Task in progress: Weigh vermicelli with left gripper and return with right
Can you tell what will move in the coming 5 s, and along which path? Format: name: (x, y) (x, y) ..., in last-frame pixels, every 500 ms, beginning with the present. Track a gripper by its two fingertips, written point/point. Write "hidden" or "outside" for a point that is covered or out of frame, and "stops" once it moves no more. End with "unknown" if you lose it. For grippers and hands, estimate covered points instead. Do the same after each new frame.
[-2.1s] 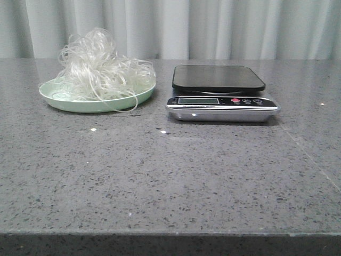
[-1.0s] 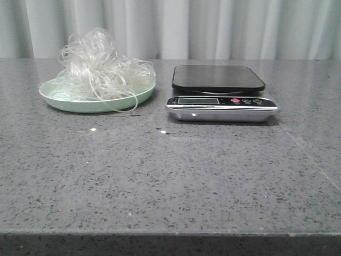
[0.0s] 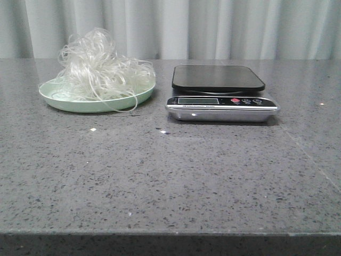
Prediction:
white vermicelli bundle: (101, 73) (101, 73) (101, 73) (101, 73) (101, 73) (101, 74) (102, 74) (91, 30) (192, 8) (202, 51) (197, 56)
left gripper: outside outside outside outside (66, 27)/(101, 30) (75, 48)/(103, 52) (85, 55)/(98, 58) outside outside outside (199, 20)/(213, 21)

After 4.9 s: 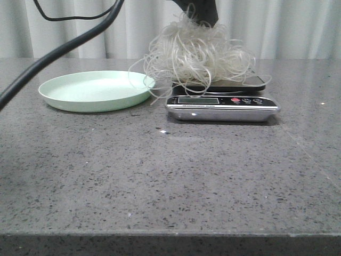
left gripper: (200, 26)/(211, 27) (192, 1)/(220, 0) outside outside outside outside outside outside outside outside outside

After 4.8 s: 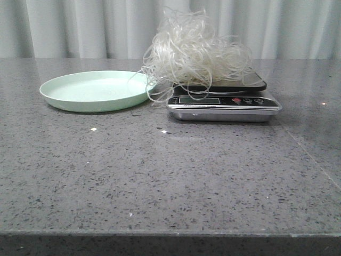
white vermicelli bundle: (196, 54) (196, 54) (195, 58) (187, 39) (178, 19) (126, 18) (93, 47) (94, 65) (99, 69) stops
right gripper: outside (175, 37)/(210, 22) (181, 82)/(201, 68) outside outside outside (95, 37)/(111, 31) (94, 43)/(116, 36) outside outside outside

